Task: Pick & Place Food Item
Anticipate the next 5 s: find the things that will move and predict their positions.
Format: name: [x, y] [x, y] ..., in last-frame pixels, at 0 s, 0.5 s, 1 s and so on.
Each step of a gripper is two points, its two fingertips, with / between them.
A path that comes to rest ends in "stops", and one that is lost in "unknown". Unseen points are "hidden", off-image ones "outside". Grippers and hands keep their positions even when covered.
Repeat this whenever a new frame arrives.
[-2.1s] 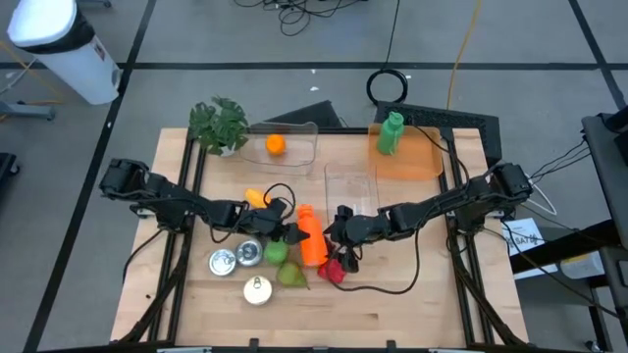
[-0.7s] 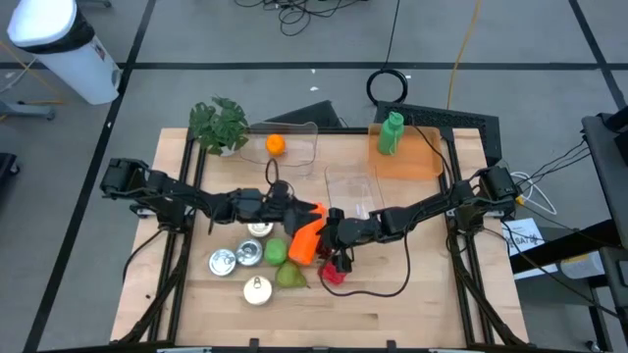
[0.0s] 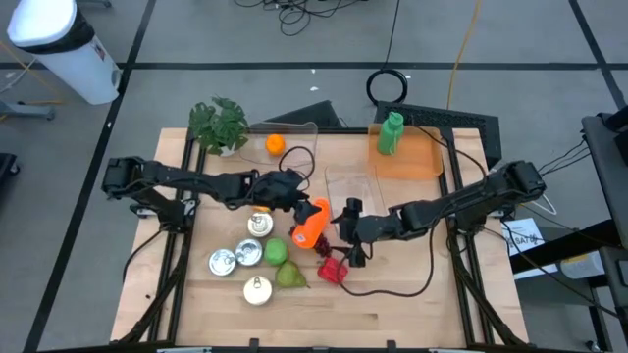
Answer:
orange plastic bottle: [311, 226] [311, 226] [307, 222] [302, 216] [296, 214] [288, 211] [286, 211] [285, 212] [287, 210] [293, 208] [291, 201]
robot's left gripper: [309, 197]/[321, 209] [314, 203]/[322, 218] [319, 211]/[321, 226] [318, 212]/[320, 227] [314, 218]/[311, 235] [308, 231]/[305, 247] [279, 219]/[292, 230] [276, 203]/[292, 213] [277, 205]/[293, 215] [281, 206]/[296, 218] [287, 203]/[294, 213]
robot's right gripper: [330, 247]/[330, 224] [315, 242]/[316, 219] [307, 238]/[307, 216] [306, 231]/[306, 214] [304, 234]/[307, 210] [300, 238]/[303, 213] [316, 227]/[321, 201] [324, 224]/[331, 198] stops

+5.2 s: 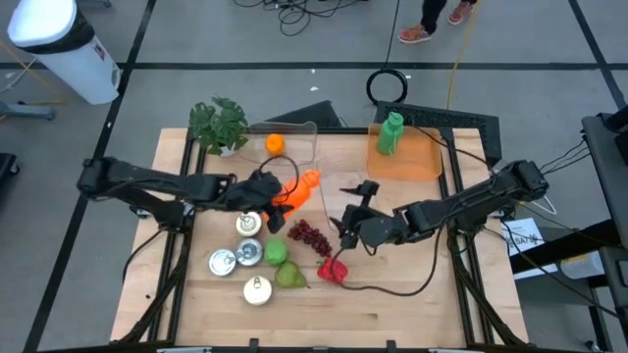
orange plastic bottle: [290, 198] [305, 208] [314, 217] [316, 219] [318, 216] [337, 198] [403, 152] [414, 145] stops
robot's left gripper: [286, 193]/[293, 206] [303, 203]/[307, 219] [314, 212]/[316, 228] [315, 215]/[317, 231] [315, 207]/[319, 226] [303, 202]/[303, 231] stops
robot's right gripper: [331, 213]/[342, 188] [334, 209]/[342, 184] [332, 225]/[332, 197] [331, 215]/[331, 195] [331, 212]/[331, 198] [346, 191]/[351, 177] [403, 148]/[417, 143] [415, 137]/[428, 135] [416, 139]/[431, 137] [415, 139]/[434, 135] [419, 133]/[438, 129]

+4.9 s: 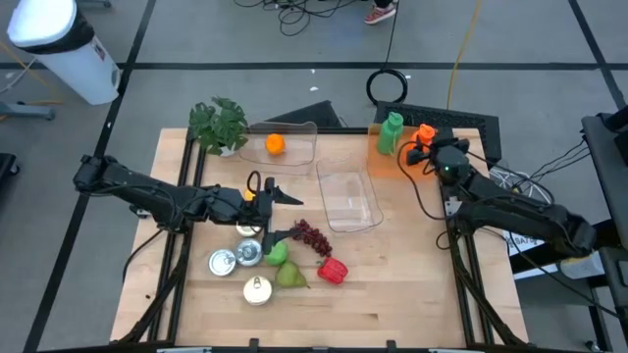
robot's right gripper: [418, 133]/[437, 130] [404, 148]/[417, 140] [409, 186]/[410, 185] [423, 194]/[423, 194] [425, 186]/[425, 186] [424, 179]/[424, 179] [429, 173]/[429, 173] [431, 169]/[431, 169] [410, 186]/[410, 186] [393, 217]/[393, 217] [375, 223]/[375, 223]

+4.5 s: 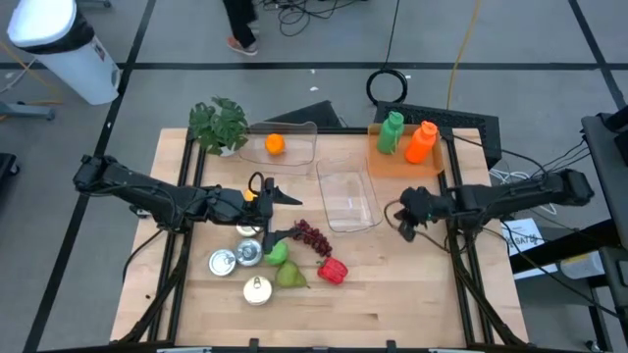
orange plastic bottle: [421, 143] [421, 143] [421, 143] [420, 144] [415, 150] [404, 154] [401, 159] stops
red bell pepper: [333, 271] [333, 271] [333, 271] [333, 271] [332, 271] [328, 271] [328, 268] [324, 269] [320, 273] stops
robot's right gripper: [393, 217]/[393, 217] [375, 223]/[375, 223] [373, 236]/[373, 236] [386, 287]/[376, 275] [343, 292]/[344, 265] [335, 288]/[340, 266] [331, 280]/[338, 259] [328, 282]/[333, 261] [325, 281]/[328, 266] [322, 284]/[326, 262] [318, 284]/[322, 261]

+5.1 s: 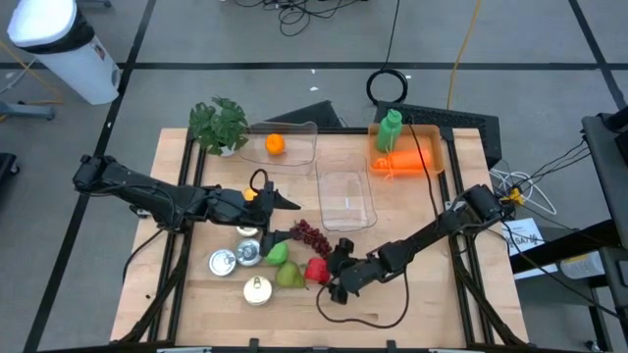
red bell pepper: [318, 270] [318, 270] [322, 268] [320, 264] [319, 265] [318, 266] [316, 266] [315, 266] [318, 264] [321, 263] [327, 260]
robot's left gripper: [301, 208]/[301, 233] [302, 207]/[302, 233] [303, 214]/[301, 239] [309, 243]/[304, 272] [313, 245]/[309, 274] [313, 252]/[306, 280] [314, 251]/[307, 279] [312, 260]/[300, 287] [312, 263]/[298, 288] [304, 245]/[293, 273] [313, 240]/[305, 272]
robot's right gripper: [318, 283]/[322, 261] [318, 280]/[322, 262] [324, 279]/[325, 258] [324, 276]/[325, 254] [323, 276]/[324, 254] [319, 271]/[319, 248] [316, 266]/[317, 243] [316, 268]/[316, 245] [316, 269]/[316, 247] [324, 284]/[322, 260] [336, 266]/[338, 242]

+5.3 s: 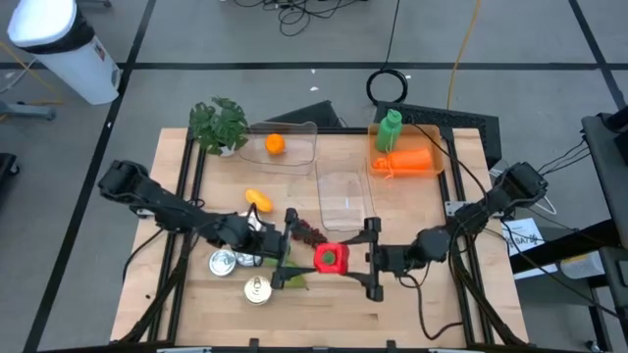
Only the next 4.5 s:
red bell pepper: [332, 258] [327, 253] [325, 251] [325, 252] [325, 252] [324, 253] [324, 253] [322, 247] stops
robot's left gripper: [324, 240]/[319, 271] [322, 244]/[313, 277] [320, 240]/[310, 272] [321, 235]/[314, 266] [321, 240]/[311, 271] [311, 210]/[317, 236] [316, 225]/[316, 256] [323, 245]/[316, 280] [324, 226]/[326, 253] [327, 230]/[324, 260]
robot's right gripper: [337, 270]/[337, 245] [331, 265]/[331, 241] [331, 264]/[331, 240] [331, 265]/[331, 240] [331, 265]/[331, 241] [330, 264]/[331, 240] [329, 263]/[329, 239] [327, 260]/[327, 236] stops

